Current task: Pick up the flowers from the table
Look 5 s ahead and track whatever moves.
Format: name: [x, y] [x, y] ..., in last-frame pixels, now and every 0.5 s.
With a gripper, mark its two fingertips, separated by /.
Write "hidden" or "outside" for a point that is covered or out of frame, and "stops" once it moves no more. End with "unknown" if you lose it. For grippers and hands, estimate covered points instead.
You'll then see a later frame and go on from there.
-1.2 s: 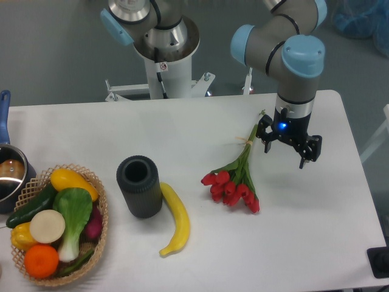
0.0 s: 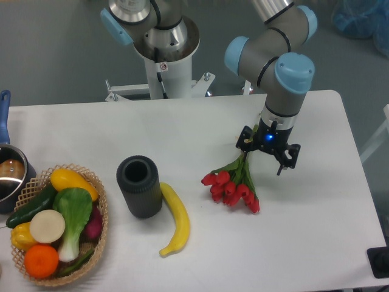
gripper: [279, 171]/[247, 159] [269, 174]/[239, 161] [261, 168]/[235, 150] [254, 171]/[229, 152] [253, 174]/[229, 155] [253, 175]/[229, 157] [251, 177]/[227, 159] [253, 178]/[229, 160] [254, 177]/[229, 160] [253, 178]/[229, 160] [250, 178]/[230, 164]

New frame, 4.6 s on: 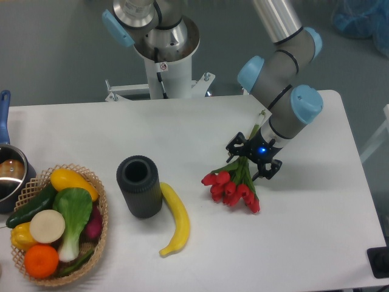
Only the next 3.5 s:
red tulip bouquet: [236, 174] [237, 174] [238, 174] [238, 175] [238, 173] [238, 167] [234, 151] [223, 136]
gripper: [253, 178]/[229, 161] [250, 178]/[230, 164] [247, 178]/[232, 166] [245, 176]/[234, 167] [246, 174]/[234, 165] [247, 173]/[233, 163] [240, 158]/[223, 148] [224, 152]/[206, 138]

